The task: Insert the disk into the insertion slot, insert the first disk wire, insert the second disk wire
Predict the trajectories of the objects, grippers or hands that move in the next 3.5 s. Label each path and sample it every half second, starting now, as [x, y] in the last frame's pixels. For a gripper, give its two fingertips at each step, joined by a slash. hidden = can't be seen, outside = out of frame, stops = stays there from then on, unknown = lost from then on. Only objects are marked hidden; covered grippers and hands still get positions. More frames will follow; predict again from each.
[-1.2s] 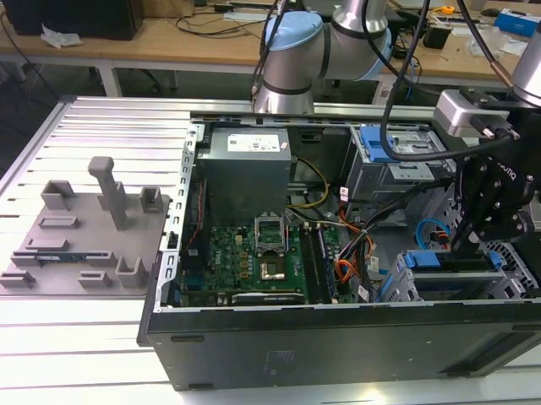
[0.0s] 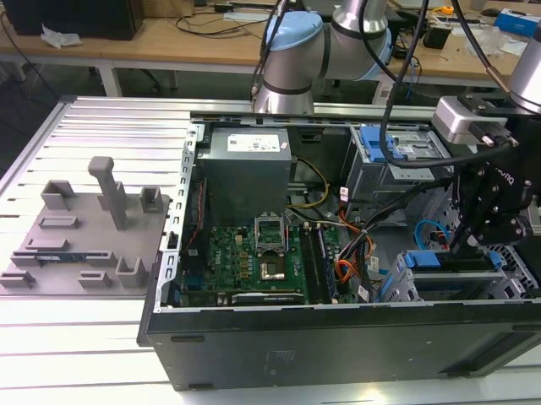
gripper: [460, 249]/[463, 253] [457, 252]/[459, 256] [451, 251]/[457, 260] [458, 235]/[470, 253] [478, 224]/[480, 227] [487, 215]/[487, 215] stops

